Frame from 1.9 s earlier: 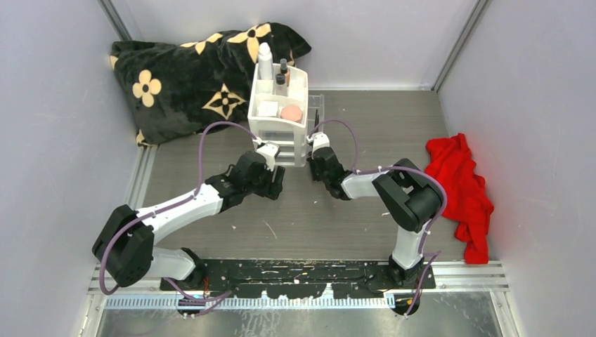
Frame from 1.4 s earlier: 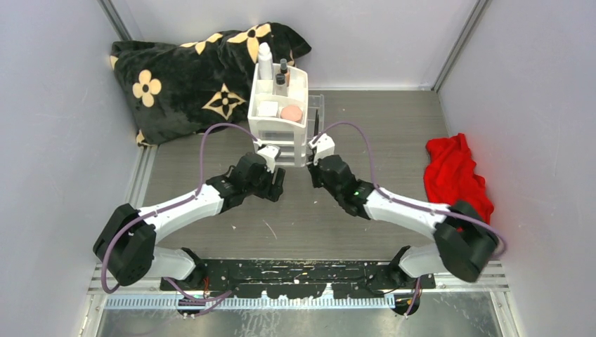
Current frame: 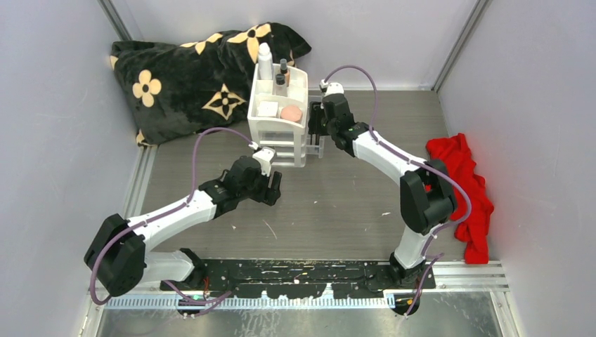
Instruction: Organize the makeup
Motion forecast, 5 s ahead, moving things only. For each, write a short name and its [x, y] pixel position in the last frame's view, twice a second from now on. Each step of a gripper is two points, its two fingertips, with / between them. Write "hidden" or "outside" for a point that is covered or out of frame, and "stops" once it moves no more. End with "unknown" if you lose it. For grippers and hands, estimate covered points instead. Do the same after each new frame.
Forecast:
robot's left gripper: [262, 185]/[279, 192] [259, 185]/[281, 194] [255, 186]/[279, 195] [254, 185]/[278, 194] [248, 184]/[273, 192] [230, 177]/[255, 182] [196, 180]/[223, 178] [193, 172]/[220, 171] [197, 166]/[222, 166] stops
robot's right gripper: [309, 124]/[323, 123] [332, 113]/[333, 113] [338, 136]/[339, 136] [317, 122]/[317, 122] [307, 129]/[307, 129] [334, 126]/[359, 126] [358, 159]/[384, 159] [369, 161]/[395, 162] stops

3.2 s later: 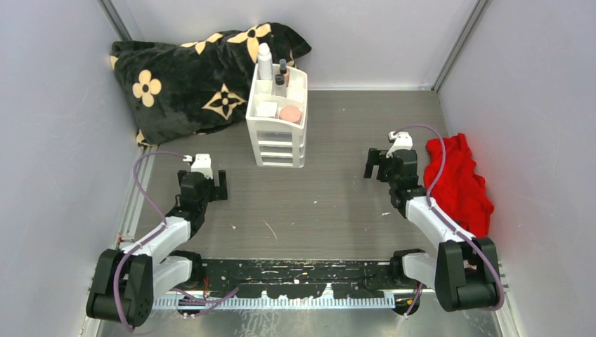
robot's left gripper: [194, 183]/[221, 183] [197, 172]/[222, 172] [198, 166]/[223, 166] stops

